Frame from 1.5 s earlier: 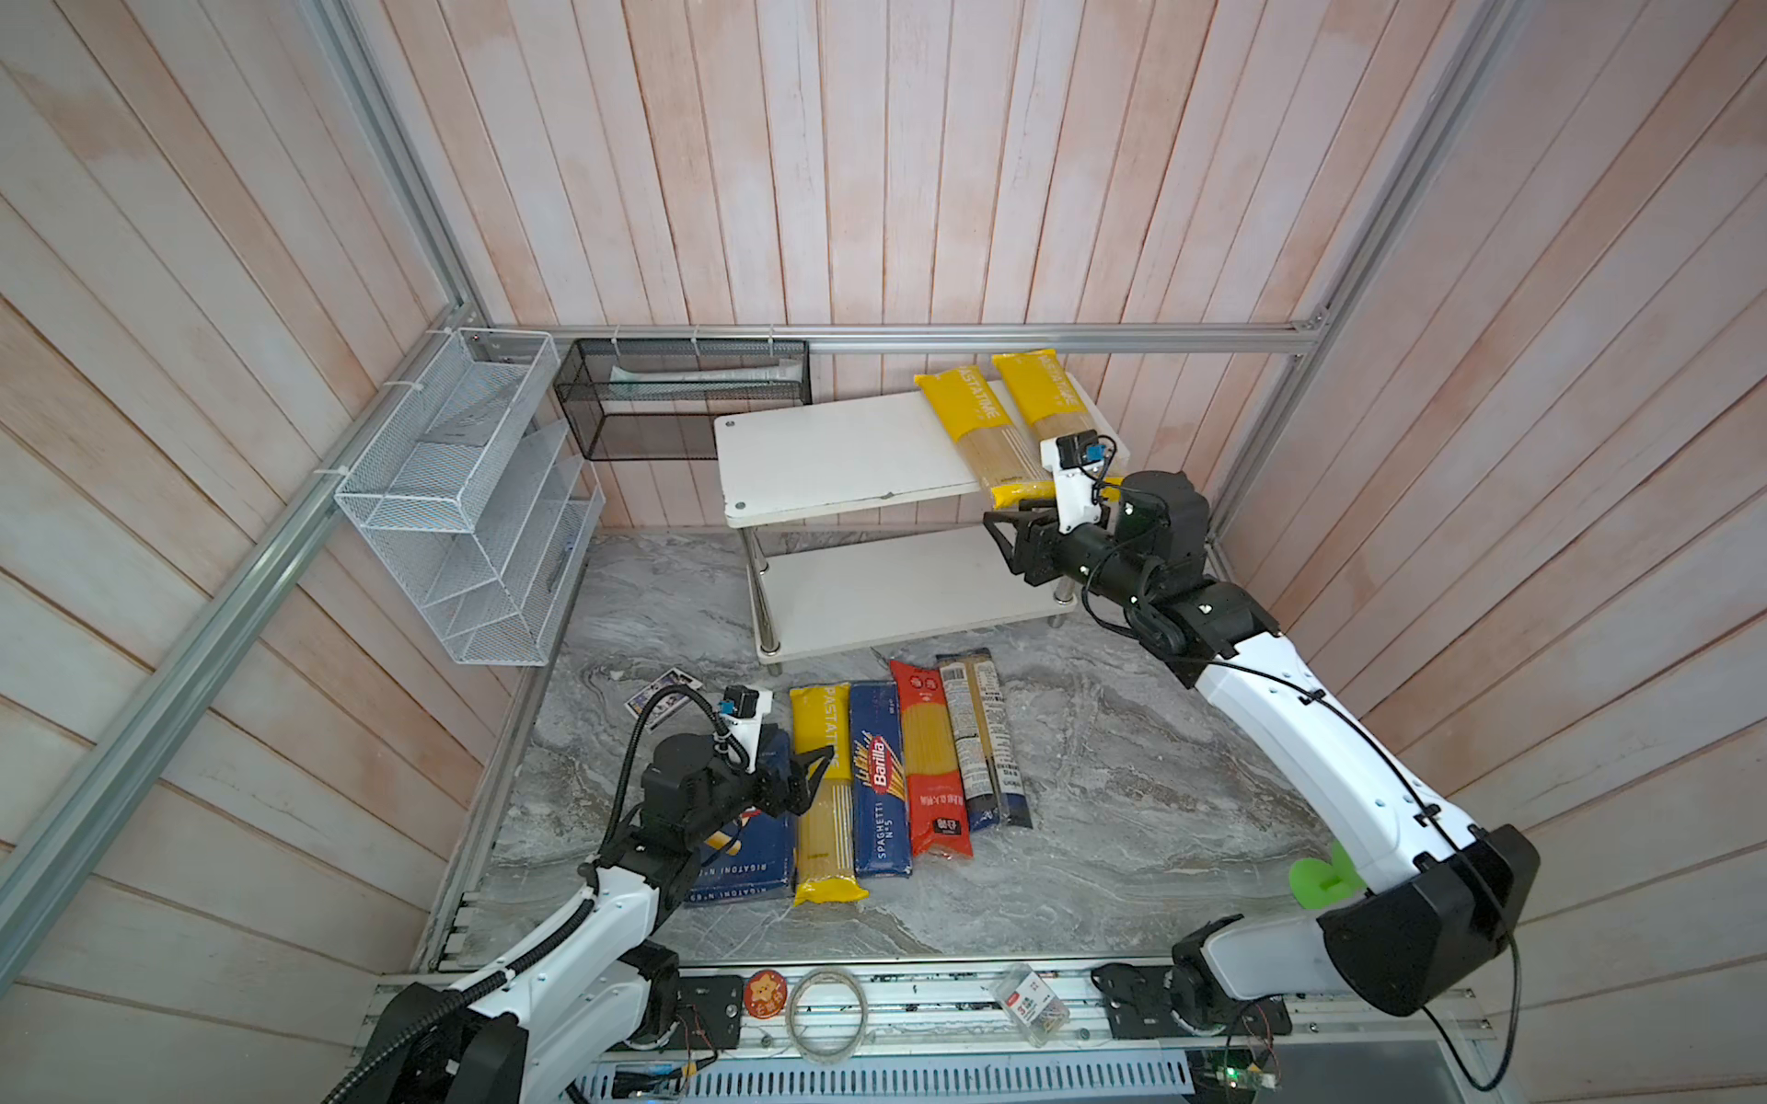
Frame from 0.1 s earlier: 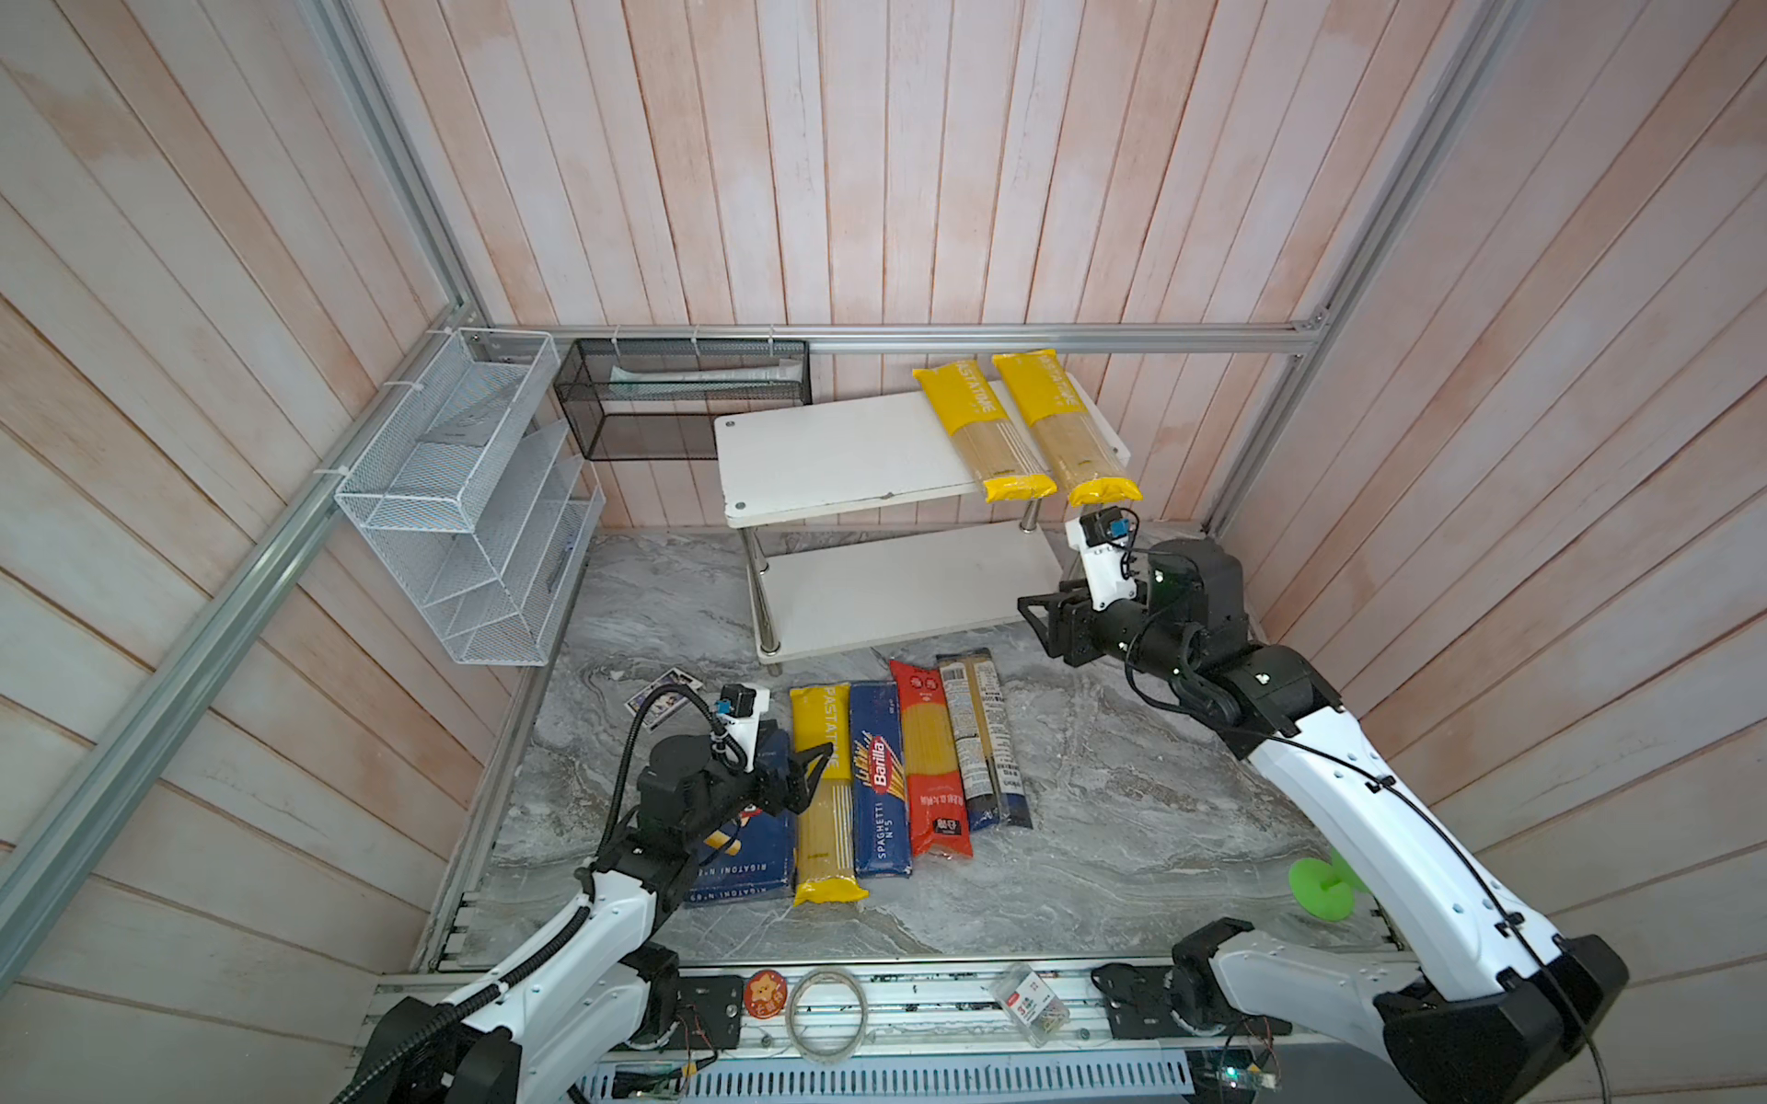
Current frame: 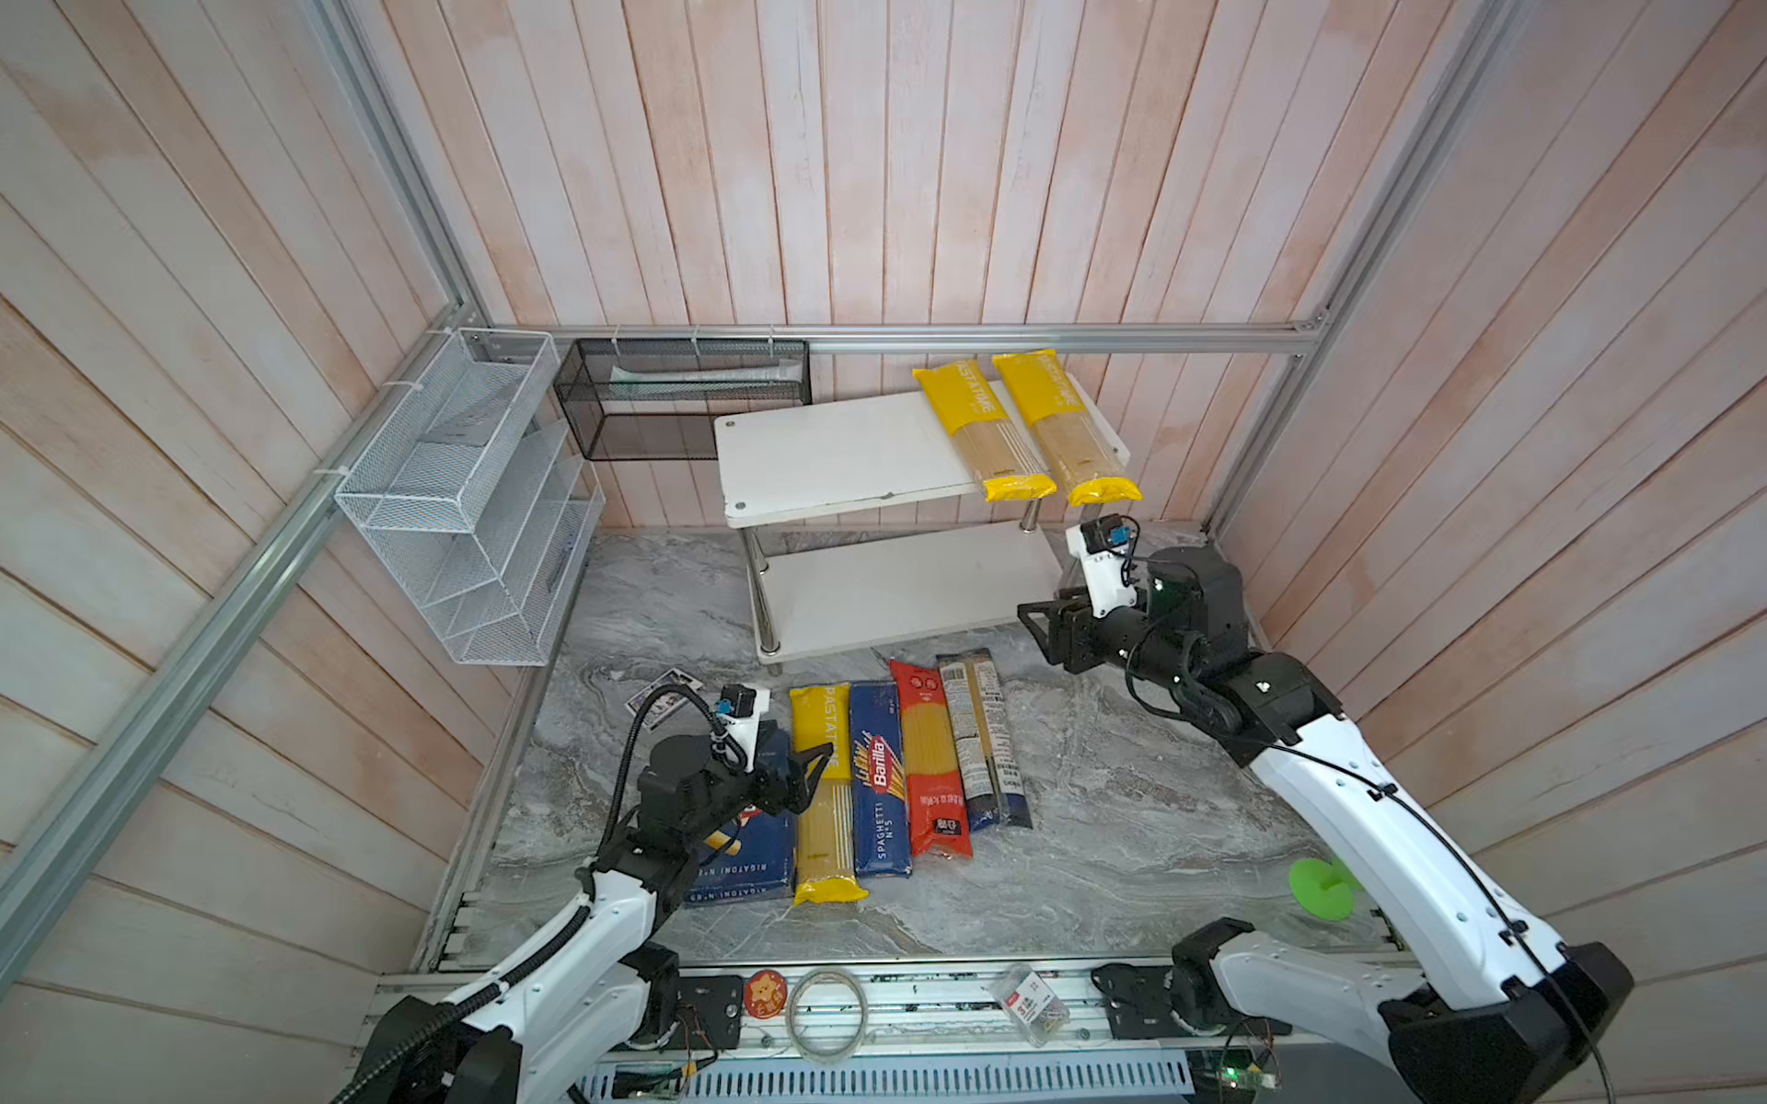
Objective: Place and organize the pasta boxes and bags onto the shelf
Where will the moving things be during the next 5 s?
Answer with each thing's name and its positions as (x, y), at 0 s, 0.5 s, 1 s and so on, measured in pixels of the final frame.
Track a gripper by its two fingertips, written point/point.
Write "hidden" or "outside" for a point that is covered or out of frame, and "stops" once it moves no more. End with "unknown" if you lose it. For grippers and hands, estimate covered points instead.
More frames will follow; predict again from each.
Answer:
robot's right gripper: (1019, 611)/(1057, 598) (997, 687)/(1035, 678) (980, 746)/(1029, 738) (969, 765)/(1025, 754) (960, 767)/(1017, 755) (962, 766)/(1019, 754) (988, 768)/(1046, 761) (980, 766)/(1037, 752) (977, 757)/(1034, 744) (972, 745)/(1023, 735) (979, 742)/(1015, 736)

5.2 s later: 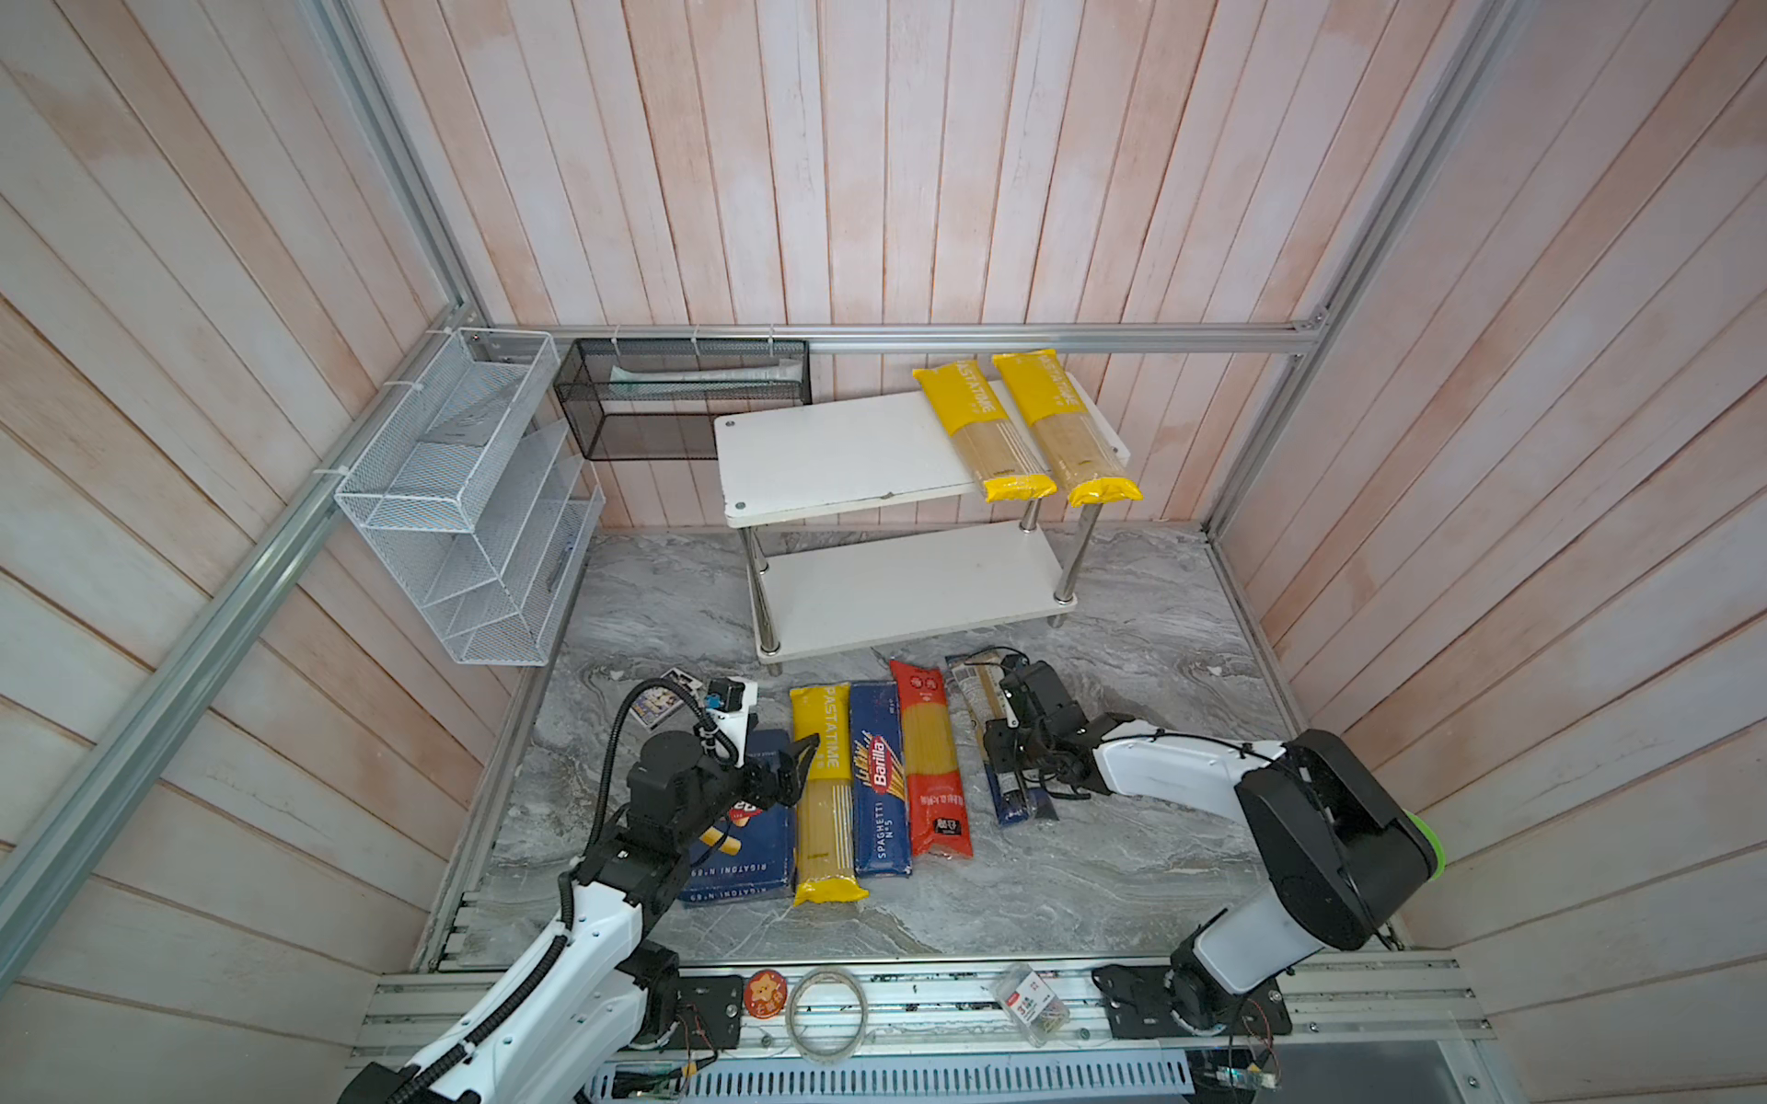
clear and dark blue spaghetti bag: (999, 737) (1012, 745) (1016, 741) (1001, 715) (988, 676) (974, 635) (950, 588) (930, 536) (934, 510) (925, 489) (921, 464)
robot's right gripper: (986, 742)/(1014, 738) (998, 746)/(1016, 744) (1009, 734)/(1025, 732) (994, 715)/(1009, 711) (984, 681)/(1000, 675) (973, 642)/(989, 635) (949, 602)/(965, 594) (931, 549)/(948, 543) (932, 514)/(950, 508) (922, 498)/(939, 493) (914, 476)/(931, 471)

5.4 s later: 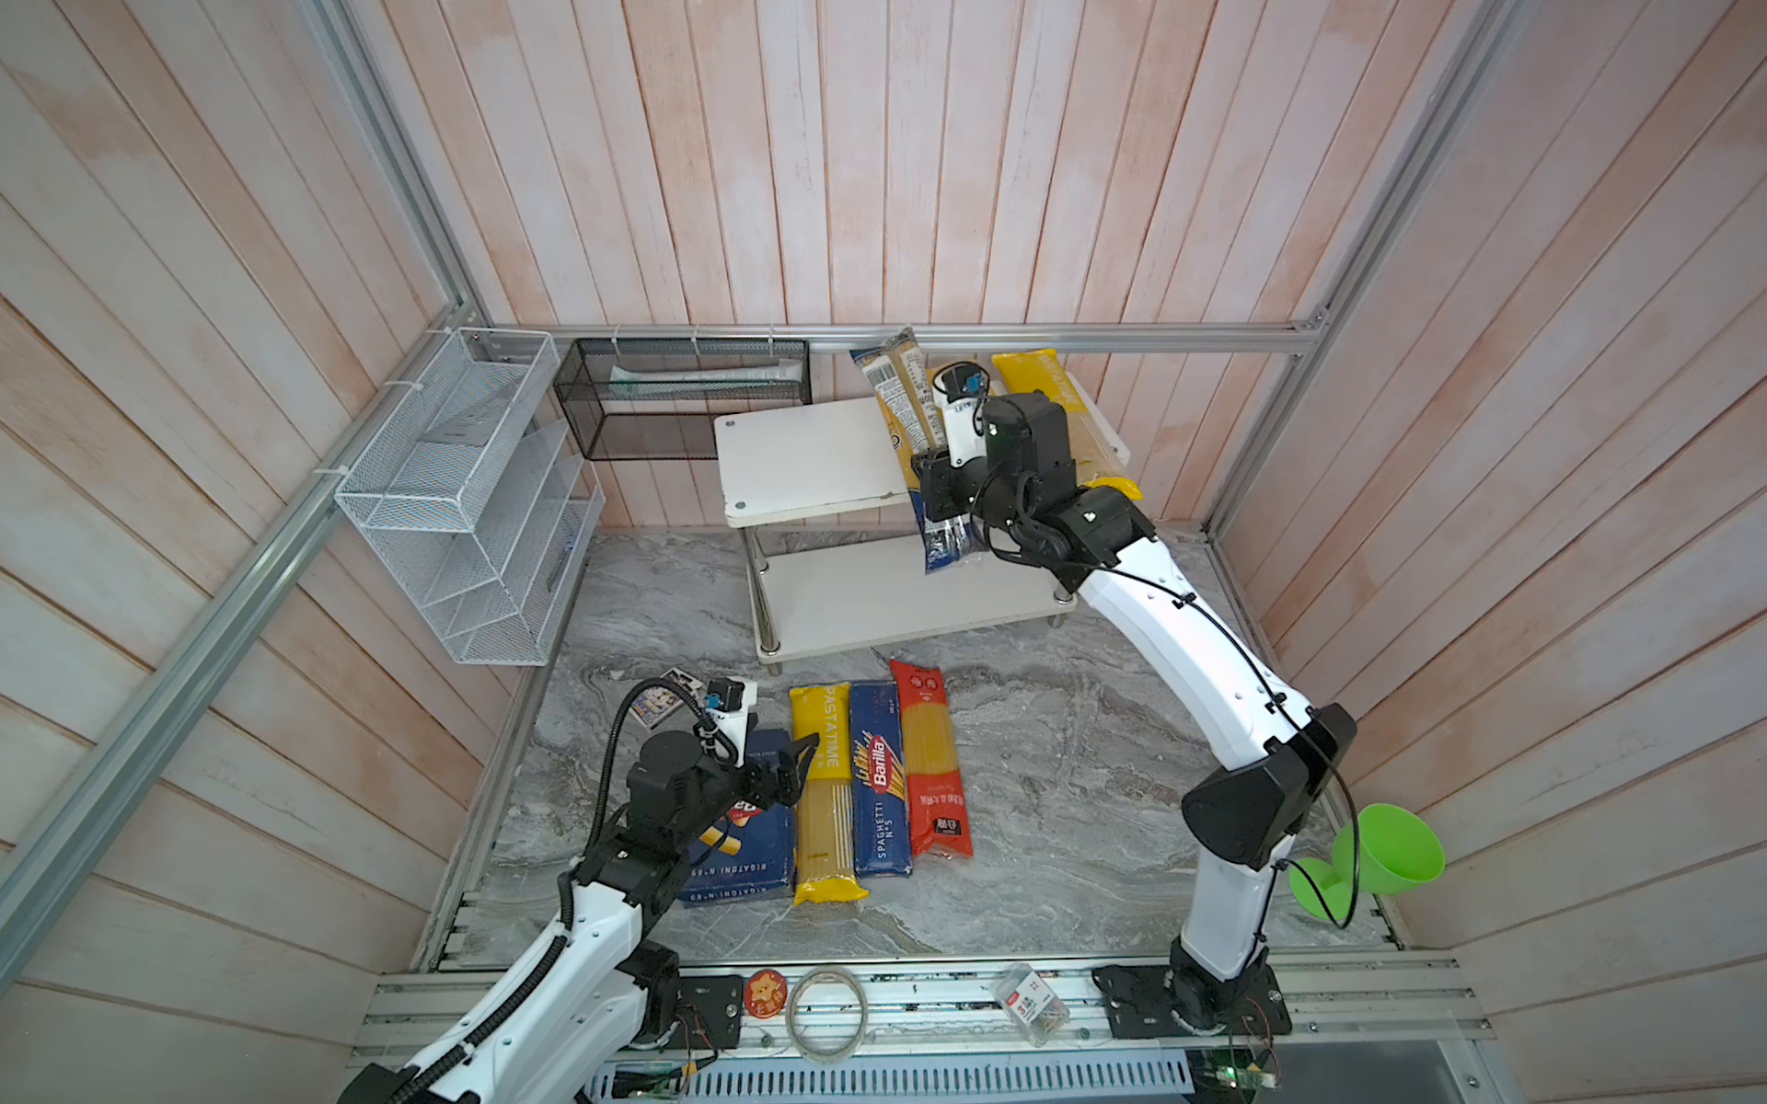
robot's right gripper: (912, 460)/(929, 456) (908, 441)/(925, 437) (910, 439)/(930, 436) (906, 413)/(938, 407) (911, 472)/(942, 457) (943, 574)/(968, 558) (923, 554)/(947, 537) (905, 544)/(929, 527) (897, 533)/(922, 515) (932, 533)/(961, 512) (968, 594)/(999, 575)

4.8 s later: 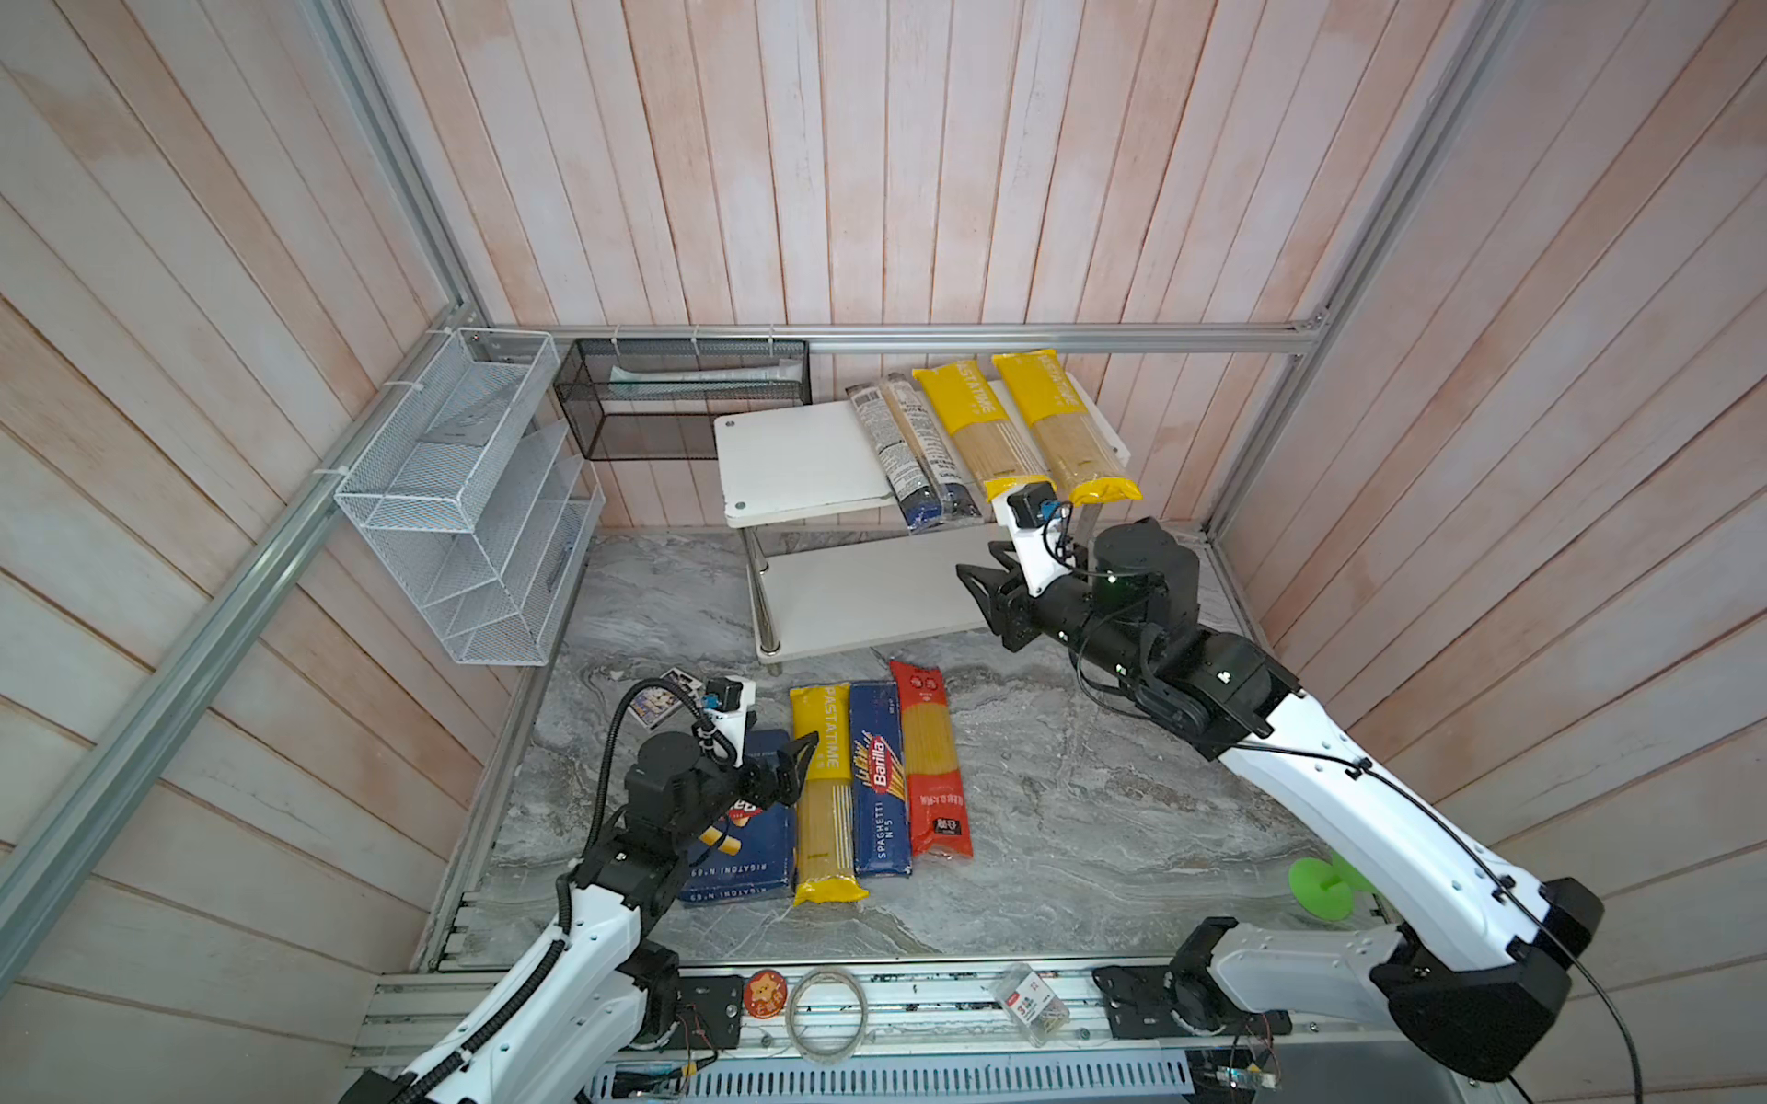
robot's right gripper: (958, 570)/(988, 549) (972, 642)/(1004, 624) (960, 737)/(997, 721) (933, 756)/(971, 745) (920, 778)/(961, 767) (912, 787)/(957, 774) (913, 787)/(960, 773) (934, 788)/(982, 775) (932, 776)/(981, 761) (919, 792)/(969, 775) (909, 783)/(960, 766)

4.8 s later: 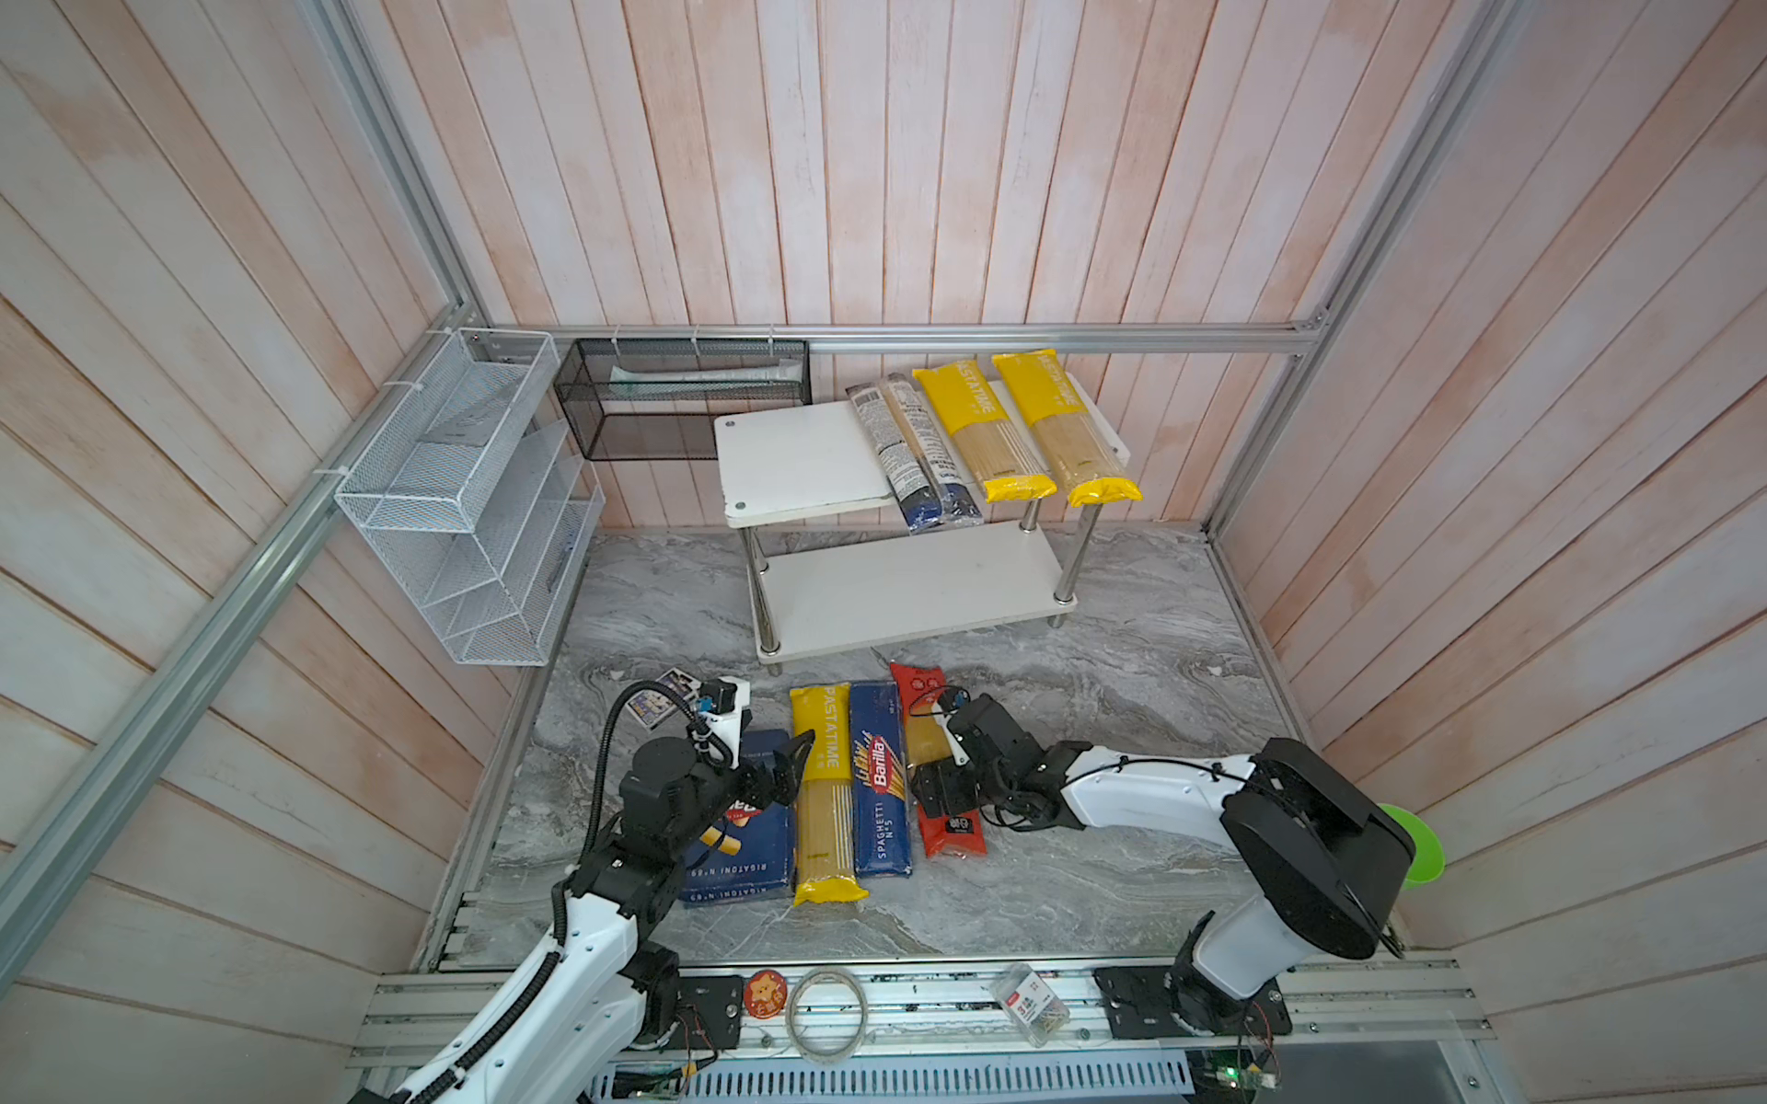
red spaghetti bag: (939, 759) (934, 759) (942, 763) (946, 762) (955, 768) (941, 747) (915, 719) (894, 672) (861, 625) (834, 556) (824, 509)
robot's right gripper: (913, 787)/(963, 771) (905, 774)/(958, 756) (920, 776)/(963, 764) (932, 774)/(958, 767) (948, 782)/(965, 777) (946, 762)/(961, 757) (909, 727)/(924, 719) (899, 687)/(913, 679) (865, 639)/(880, 629) (836, 574)/(852, 564) (828, 528)/(844, 519)

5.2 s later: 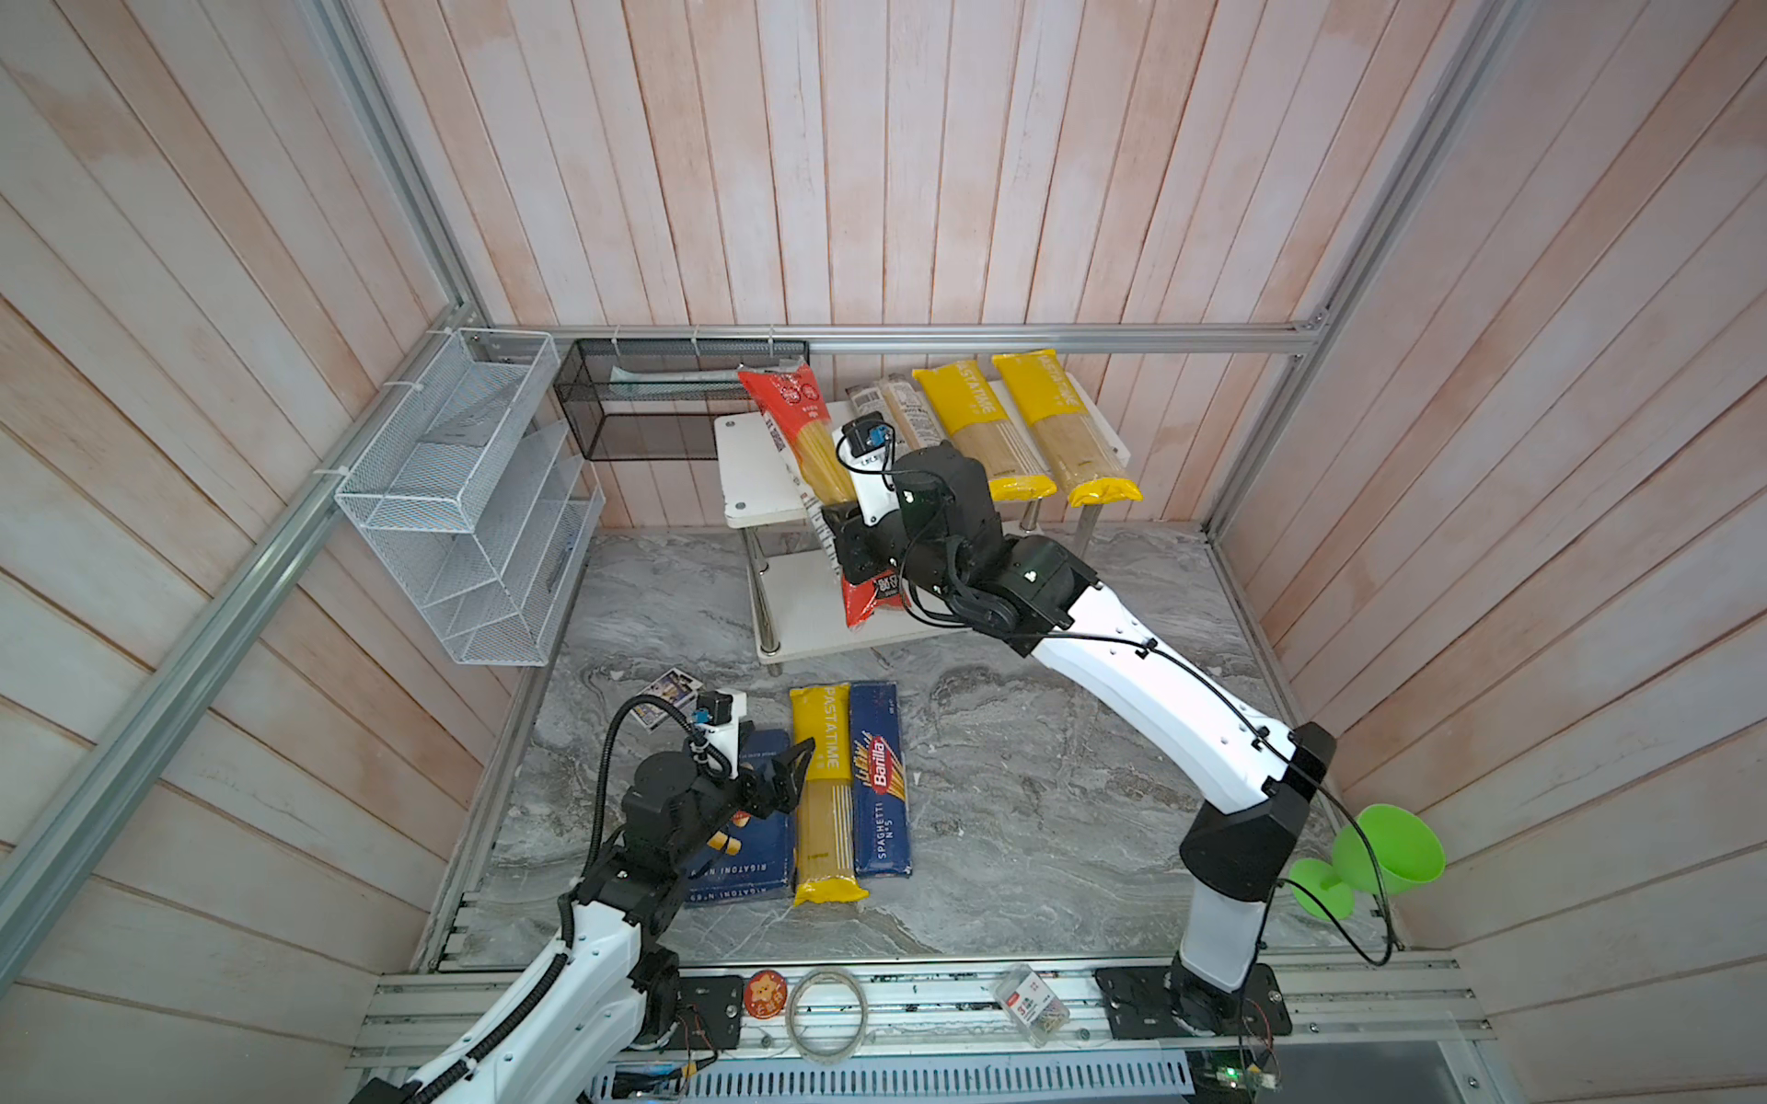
red spaghetti bag: (820, 491) (814, 466) (834, 453) (836, 450) (834, 475) stops
robot's right gripper: (823, 510)/(839, 502) (815, 484)/(831, 477) (831, 468)/(849, 462) (827, 449)/(851, 443) (826, 415)/(860, 409) (813, 512)/(849, 489) (860, 624)/(888, 600) (840, 602)/(869, 579) (816, 573)/(844, 550) (800, 568)/(828, 544) (800, 626)/(828, 597)

